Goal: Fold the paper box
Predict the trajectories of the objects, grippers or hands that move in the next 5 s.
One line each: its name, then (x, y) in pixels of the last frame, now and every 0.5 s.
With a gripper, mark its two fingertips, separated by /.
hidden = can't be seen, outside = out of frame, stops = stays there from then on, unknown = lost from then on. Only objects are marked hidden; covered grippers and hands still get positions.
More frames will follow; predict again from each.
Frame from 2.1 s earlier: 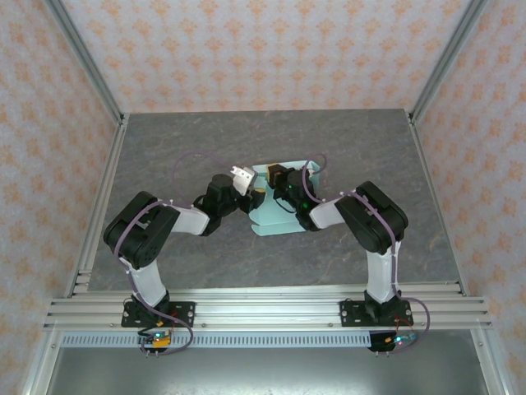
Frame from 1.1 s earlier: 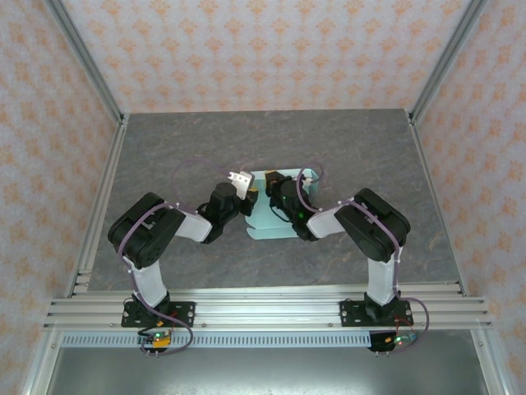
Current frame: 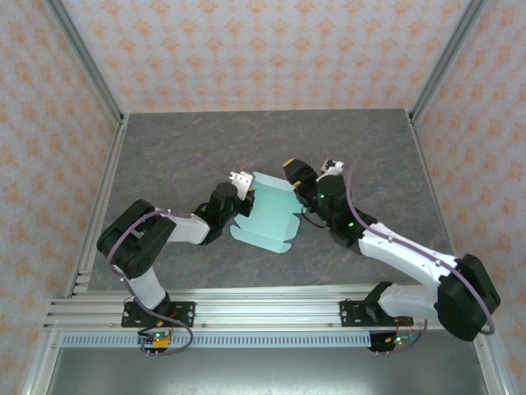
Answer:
mint green paper box: (267, 212) (269, 218) (270, 223) (272, 223) (276, 222) (265, 214) (255, 206) (254, 202) (258, 200) (256, 198) (254, 191)
robot's left gripper: (251, 188)/(251, 188) (255, 198)/(255, 199) (258, 195)/(263, 198) (264, 193)/(265, 194) (264, 195)/(265, 196) (242, 186)/(243, 186) (244, 185)/(244, 186) (237, 187)/(238, 187) (237, 189)/(238, 189) (234, 189)/(235, 188) (229, 186)/(230, 185)
robot's right gripper: (287, 163)/(293, 175) (278, 168)/(293, 171) (269, 190)/(281, 190) (268, 192)/(278, 193) (281, 193)/(295, 192) (301, 196)/(311, 189) (281, 199)/(287, 192) (270, 193)/(279, 184) (274, 166)/(279, 164) (273, 169)/(279, 168) (278, 169)/(294, 161)

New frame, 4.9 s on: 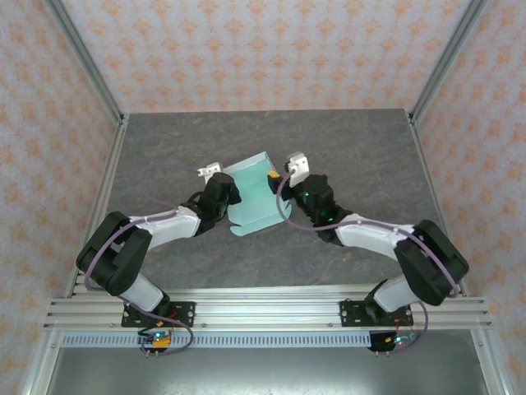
mint green paper box: (256, 193) (247, 181) (241, 180) (244, 175) (243, 170) (249, 170) (272, 170) (271, 198) (272, 208) (270, 211) (270, 194)
robot's left gripper: (229, 186)/(230, 186) (224, 184)/(224, 183) (228, 190)/(229, 189) (226, 190)/(227, 189) (229, 187)/(229, 186) (232, 193)/(236, 174) (213, 171)/(233, 157) (226, 191)/(247, 191) (235, 199)/(253, 199) (244, 199)/(250, 199) (241, 188)/(247, 185)
robot's right gripper: (272, 171)/(289, 163) (293, 160)/(310, 159) (264, 181)/(279, 185) (268, 181)/(285, 186) (253, 188)/(269, 192) (266, 184)/(267, 184) (300, 173)/(301, 172) (306, 189)/(306, 187) (304, 197)/(305, 195) (303, 199)/(303, 196) (305, 178)/(324, 166)

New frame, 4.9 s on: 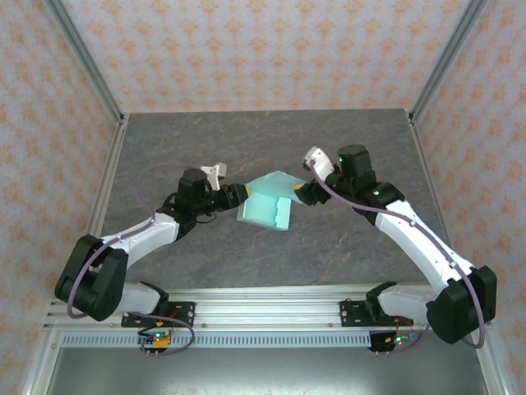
mint green paper box: (270, 200) (268, 168) (273, 165) (278, 163) (278, 166) (279, 168) (279, 165) (281, 166) (281, 167) (283, 168) (286, 167)
robot's left gripper: (243, 193)/(249, 191) (237, 180)/(242, 173) (241, 171)/(246, 165) (246, 172)/(251, 167) (245, 176)/(250, 170) (245, 175)/(251, 170) (246, 174)/(251, 168) (248, 175)/(253, 170) stops
robot's right gripper: (297, 187)/(311, 170) (318, 185)/(331, 190) (295, 185)/(305, 187) (281, 184)/(290, 186) (283, 183)/(297, 185) (285, 184)/(296, 186) (287, 183)/(293, 185) (288, 187)/(289, 187) (290, 184)/(293, 184) (291, 173)/(305, 173) (295, 172)/(307, 172)

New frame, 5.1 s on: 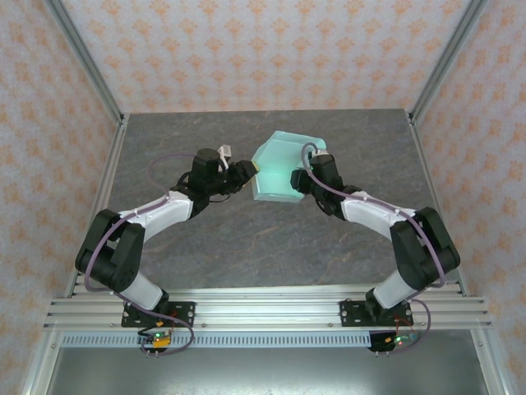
mint green paper box: (286, 166) (287, 166) (287, 166) (287, 159) (284, 143) (282, 142) (279, 149) (276, 157) (272, 165) (269, 169) (269, 169)
robot's left gripper: (253, 175)/(257, 170) (254, 175)/(259, 170) (255, 177)/(260, 172) (257, 172)/(261, 166) (258, 164)/(259, 156) (258, 164)/(259, 157) (257, 166)/(259, 158) (257, 167)/(258, 159) (255, 170)/(258, 163) (247, 180)/(255, 174) (232, 188)/(244, 175)
robot's right gripper: (295, 175)/(307, 176) (293, 178)/(301, 179) (293, 181)/(298, 182) (312, 159)/(326, 173) (312, 159)/(311, 181) (305, 149)/(299, 167) (304, 152)/(300, 162) (302, 154)/(300, 163) (314, 156)/(315, 173) (317, 167)/(329, 182) (290, 145)/(305, 163)

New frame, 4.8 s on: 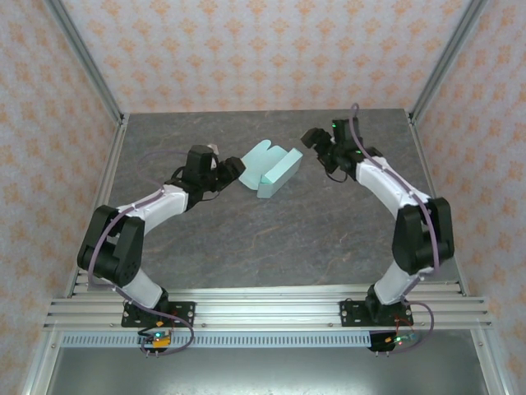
mint green paper box: (269, 169) (269, 169) (269, 166) (273, 165) (278, 175) (277, 181) (277, 181) (277, 182) stops
robot's left gripper: (232, 176)/(243, 167) (229, 195)/(242, 181) (228, 196)/(240, 181) (227, 197)/(240, 182) (228, 197)/(241, 184) (235, 193)/(248, 187) (239, 193)/(252, 188) (239, 194)/(253, 188) (243, 195)/(251, 192) (248, 194)/(253, 194) (248, 192)/(254, 193)
robot's right gripper: (305, 141)/(320, 158) (291, 147)/(306, 165) (291, 157)/(298, 168) (297, 170)/(302, 187) (309, 188)/(318, 206) (315, 182)/(326, 194) (313, 154)/(329, 155) (288, 158)/(299, 144) (282, 161)/(282, 161) (280, 170)/(280, 169) (281, 173)/(281, 173)

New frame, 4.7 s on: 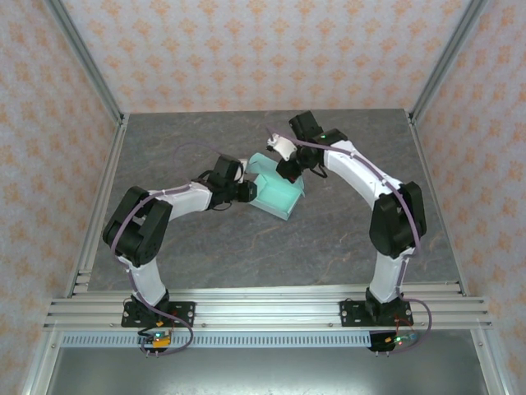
robot's left gripper: (249, 191)/(255, 192) (247, 192)/(254, 194) (249, 188)/(258, 192) (255, 187)/(261, 190) (256, 191)/(260, 193) (257, 194)/(258, 194) (256, 196)/(257, 197) (251, 191)/(260, 197) (245, 195)/(254, 200) (251, 204)/(252, 205) (247, 200)/(251, 203)
robot's right gripper: (280, 172)/(280, 172) (282, 172)/(282, 172) (289, 168)/(290, 168) (289, 169)/(289, 169) (289, 169)/(290, 168) (291, 169)/(291, 169) (292, 171)/(292, 171) (291, 173)/(291, 173) (291, 173)/(292, 172) (287, 174)/(288, 174) (287, 173)/(287, 172)

